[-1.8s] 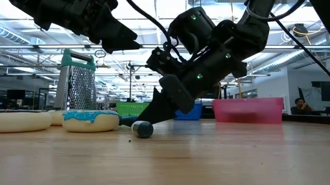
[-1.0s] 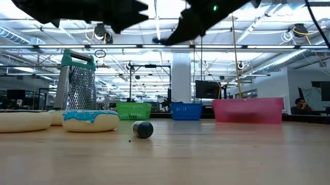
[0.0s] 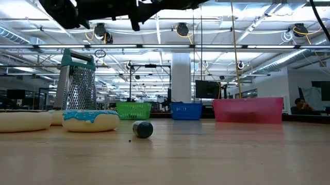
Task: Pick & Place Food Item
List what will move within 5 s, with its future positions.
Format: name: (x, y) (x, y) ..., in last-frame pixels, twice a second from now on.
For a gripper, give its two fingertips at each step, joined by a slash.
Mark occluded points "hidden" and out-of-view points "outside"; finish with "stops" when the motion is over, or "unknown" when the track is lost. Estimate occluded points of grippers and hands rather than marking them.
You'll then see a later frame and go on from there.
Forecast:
blue marker: (152, 5) (151, 11) (150, 17) (149, 27) (145, 57) (141, 86) hidden hidden hidden hidden hidden
robot's left gripper: (165, 4)/outside (165, 0)/outside outside (154, 28)/(156, 26) (147, 74)/(149, 73) (143, 92)/(147, 91) (152, 81)/(157, 77) (153, 33)/(155, 24) (149, 27)/(153, 19) stops
robot's right gripper: (160, 8)/(162, 8) (160, 12)/(162, 11) (160, 13)/(163, 13) (166, 33)/(171, 33) (172, 47)/(176, 47) (176, 56)/(180, 56) (170, 39)/(170, 45) (154, 71)/(148, 79) (138, 101)/(141, 104) (139, 123)/(146, 126) (147, 129)/(148, 127)

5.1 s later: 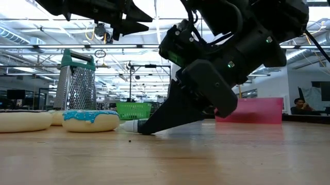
small dark bottle with white cap: (139, 126) (164, 94) (189, 62) (198, 52) (196, 48) (196, 41) (195, 41) (195, 41) (185, 42) (165, 64) (143, 90)
robot's left gripper: (149, 28)/(152, 20) (150, 33)/(151, 23) (167, 42)/(170, 32) (176, 58)/(178, 47) (196, 47)/(197, 34) (196, 45)/(197, 34) (196, 43)/(197, 31) (197, 44)/(198, 36) (192, 43)/(192, 39) (152, 70)/(154, 68) (136, 99)/(139, 99)
robot's right gripper: (146, 127)/(146, 126) (172, 80)/(172, 79) (195, 55)/(196, 53) (196, 55)/(197, 54) (194, 51)/(195, 50) (191, 37)/(192, 36) (193, 44)/(194, 43) (194, 42)/(195, 41) (194, 41)/(196, 40) (194, 47)/(197, 46) (194, 46)/(197, 46)

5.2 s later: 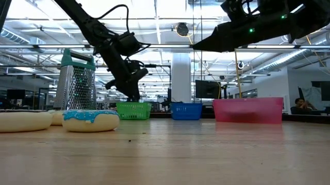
white donut with dark drizzle: (63, 118) (63, 118) (63, 118) (63, 118) (63, 118) (84, 99) (110, 76) (136, 53) (153, 47) (164, 45) (166, 52)
robot's left gripper: (136, 99)/(139, 99) (130, 97)/(139, 96) (135, 42)/(141, 33) (67, 75)/(77, 72) (67, 115)/(79, 108) (61, 127)/(72, 122) (86, 106)/(86, 106) (138, 52)/(138, 52) (165, 45)/(165, 45) (166, 36)/(166, 36) (164, 30)/(168, 27)
robot's right gripper: (194, 47)/(197, 46) (192, 45)/(195, 45) (173, 39)/(174, 44) (167, 32)/(167, 37) (168, 26)/(167, 31) (168, 27)/(168, 32) (167, 31)/(168, 36) (165, 35)/(167, 43) (164, 33)/(168, 45) (164, 36)/(165, 41) (165, 39)/(165, 40)

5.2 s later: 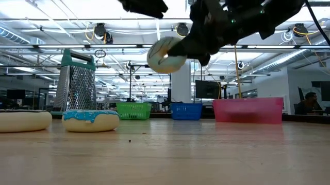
white donut with dark drizzle: (167, 55) (175, 71) (187, 85) (186, 98) (185, 103) (185, 106) stops
robot's left gripper: (163, 20)/(168, 14) (156, 12)/(153, 2) (130, 39)/(133, 34) (127, 48)/(131, 45) (127, 49)/(131, 46) (128, 49)/(130, 45) (127, 51)/(130, 46) (127, 54)/(130, 47) (70, 104)/(64, 93) (35, 121)/(28, 117) (29, 133)/(21, 133)
robot's right gripper: (168, 51)/(168, 51) (174, 67)/(175, 68) (188, 82)/(188, 82) (186, 98)/(186, 98) (187, 101)/(188, 101) (187, 102)/(190, 103) (186, 100)/(190, 100) (187, 72)/(192, 74) (183, 42)/(185, 47) stops

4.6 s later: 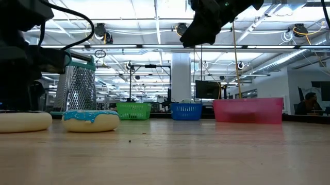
chocolate frosted donut: (20, 121) (21, 121) (61, 96) (101, 71) (141, 46) (143, 46) (146, 42) (146, 41) (157, 52) (169, 63) (177, 77)
blue frosted donut: (91, 121) (91, 121) (95, 120) (99, 120) (103, 120) stops
robot's left gripper: (31, 127)/(23, 124) (28, 132)/(21, 131) (88, 77)/(87, 77) (132, 35)/(132, 35) (141, 39)/(141, 39) (142, 38)/(142, 38) (144, 32)/(144, 32) (144, 32)/(144, 32) (141, 29)/(143, 26) (130, 24)/(132, 18) (125, 51)/(129, 46)
robot's right gripper: (181, 40)/(183, 45) (181, 42)/(183, 47) (179, 49)/(181, 54) (173, 33)/(176, 41) (155, 42)/(159, 54) (154, 36)/(158, 50) (154, 39)/(157, 49) (155, 38)/(156, 42) (154, 40)/(155, 41) (167, 47)/(168, 48) (187, 75)/(187, 75)

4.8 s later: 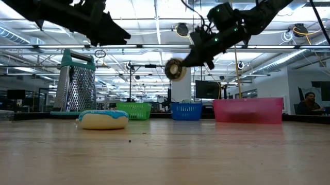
chocolate frosted donut: (176, 69) (179, 88) (182, 102) (182, 103) (182, 105) stops
blue frosted donut: (103, 120) (103, 120) (103, 120) (103, 120) (103, 120) (103, 120) (103, 120) (103, 120) (103, 120) (122, 86) (140, 52)
robot's left gripper: (127, 43)/(131, 37) (124, 53)/(128, 48) (124, 54)/(128, 48) (124, 54)/(128, 48) (124, 54)/(128, 48) (124, 54)/(128, 48) (124, 56)/(128, 50) (103, 96)/(96, 86) (106, 122)/(107, 116) (112, 114)/(111, 110) (142, 47)/(143, 46)
robot's right gripper: (180, 64)/(180, 64) (187, 88)/(187, 88) (188, 100)/(188, 100) (187, 100)/(190, 101) (186, 99)/(191, 99) (187, 97)/(192, 95) (186, 89)/(190, 88) (174, 61)/(179, 61) (171, 57)/(175, 57) (169, 55)/(174, 57) (180, 75)/(184, 79)

